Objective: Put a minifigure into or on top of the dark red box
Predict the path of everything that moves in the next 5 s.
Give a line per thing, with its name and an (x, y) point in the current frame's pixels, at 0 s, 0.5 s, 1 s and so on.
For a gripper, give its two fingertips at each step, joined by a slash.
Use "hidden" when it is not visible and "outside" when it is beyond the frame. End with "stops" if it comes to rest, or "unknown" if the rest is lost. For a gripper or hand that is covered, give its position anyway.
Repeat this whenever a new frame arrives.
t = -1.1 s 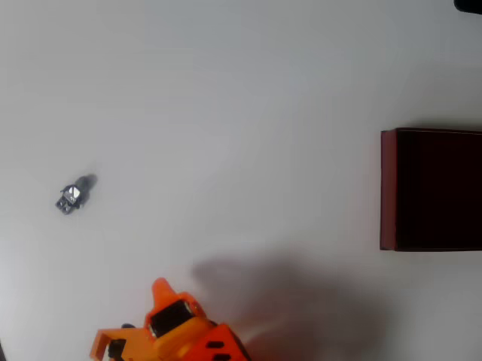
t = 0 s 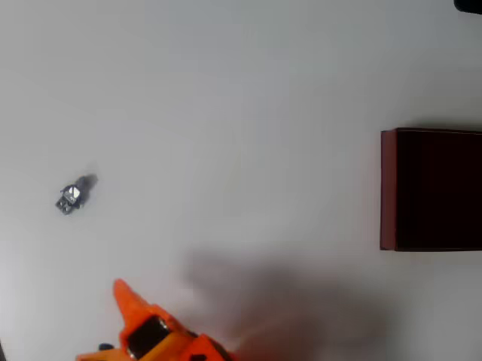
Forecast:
orange robot gripper: (118, 281)/(124, 288) (73, 269)/(81, 278) (54, 230)/(64, 251) (64, 192)/(74, 231) (70, 189)/(80, 225) (69, 185)/(81, 219) (69, 185)/(81, 217) (70, 185)/(82, 214) (74, 187)/(84, 211) (75, 191)/(84, 208) (75, 191)/(83, 207)

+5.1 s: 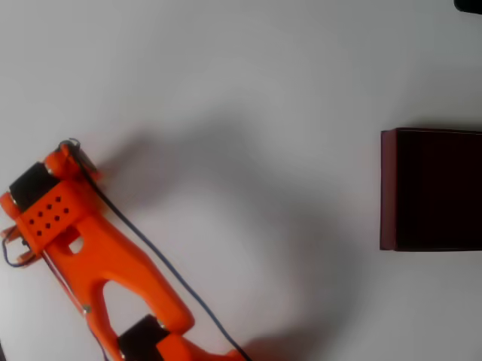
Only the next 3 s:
orange robot gripper: (75, 191)/(83, 207) (218, 190)/(219, 207) (360, 189)/(354, 207) (448, 195)/(439, 213) (319, 231)/(315, 245) (204, 266)/(207, 276) (163, 291)/(168, 299)

